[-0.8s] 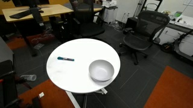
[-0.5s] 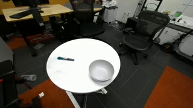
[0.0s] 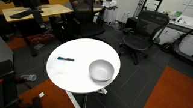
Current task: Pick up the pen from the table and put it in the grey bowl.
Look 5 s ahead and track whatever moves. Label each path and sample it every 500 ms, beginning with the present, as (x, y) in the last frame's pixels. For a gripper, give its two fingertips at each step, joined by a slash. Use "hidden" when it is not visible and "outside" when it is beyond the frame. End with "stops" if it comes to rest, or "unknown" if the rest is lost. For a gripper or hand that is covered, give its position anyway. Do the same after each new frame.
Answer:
gripper: (46, 31)/(44, 27) (47, 38)/(48, 32) (49, 40)/(52, 33) (50, 44)/(55, 37) (54, 52)/(59, 44) (59, 58)/(64, 50) (63, 59)/(67, 52) (67, 61)/(70, 54) (68, 62)/(71, 55) (69, 63)/(71, 57) (71, 60)/(71, 58)

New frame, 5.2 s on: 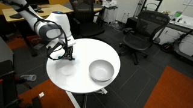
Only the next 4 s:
teal marker pen: (66, 58) (70, 52) (75, 47) (86, 47) (93, 52) (96, 61) (99, 70) (100, 72) (100, 72)
gripper: (71, 60)/(71, 58) (75, 54)/(76, 52) (80, 48)/(81, 47) (92, 47)/(92, 46) (103, 53)/(102, 51) (108, 61)/(107, 59) (109, 65)/(109, 60) (111, 61)/(110, 52) (109, 51)/(106, 42)

